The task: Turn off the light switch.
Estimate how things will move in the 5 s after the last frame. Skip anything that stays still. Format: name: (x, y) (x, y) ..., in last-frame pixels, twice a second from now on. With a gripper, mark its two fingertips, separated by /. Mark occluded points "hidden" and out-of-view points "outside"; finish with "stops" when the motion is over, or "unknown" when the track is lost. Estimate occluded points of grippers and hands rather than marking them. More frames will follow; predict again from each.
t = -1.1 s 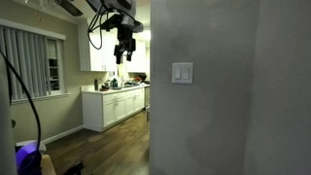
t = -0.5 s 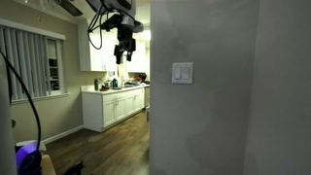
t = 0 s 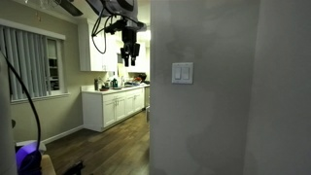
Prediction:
black robot gripper: (127, 66)/(133, 66) (142, 72)/(146, 71) (156, 76)/(158, 75) (164, 74)/(166, 74) (171, 78)/(173, 77) (176, 76)/(178, 75) (177, 79)/(179, 78) (177, 82)/(179, 81) (169, 84)/(171, 84) (164, 85)/(165, 84) (162, 84)/(164, 84)

